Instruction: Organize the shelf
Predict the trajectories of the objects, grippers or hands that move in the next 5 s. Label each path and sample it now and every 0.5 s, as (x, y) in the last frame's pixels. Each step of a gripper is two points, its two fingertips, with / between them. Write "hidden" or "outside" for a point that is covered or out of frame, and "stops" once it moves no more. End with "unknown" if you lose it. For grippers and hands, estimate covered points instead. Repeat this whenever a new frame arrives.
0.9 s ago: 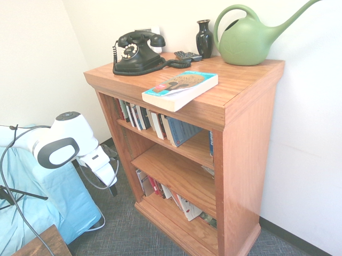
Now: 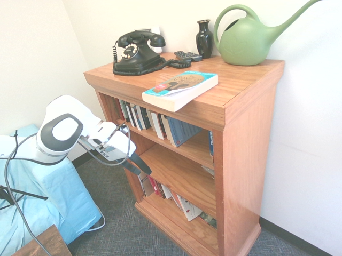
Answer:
turquoise paperback book: (181, 89) (181, 89) (181, 89) (181, 89) (181, 89) (181, 89) (182, 90) (182, 90) (183, 87) (166, 86) (140, 105)
gripper: (149, 170)/(139, 171) (156, 133)/(153, 147) (150, 111)/(155, 131) (150, 85)/(156, 107) (167, 79)/(171, 100) (176, 87)/(179, 109) (170, 84)/(173, 105) (173, 88)/(175, 99) (181, 92)/(181, 96) (166, 88)/(166, 92) (128, 112)/(128, 115)

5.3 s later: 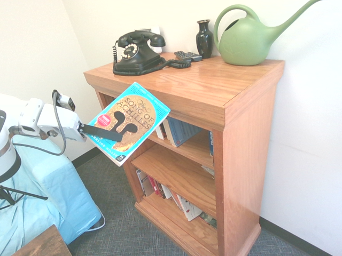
turquoise paperback book: (127, 123) (130, 145) (144, 158) (158, 156) (162, 153) (166, 147) (170, 143) (175, 139) (180, 135) stops
gripper: (120, 134)/(120, 135) (121, 158)/(120, 159) (135, 170)/(134, 170) (149, 168)/(148, 167) (155, 163)/(153, 162) (158, 159)/(157, 158) (161, 150)/(159, 149) (168, 147)/(167, 146) (174, 143)/(172, 142) stops

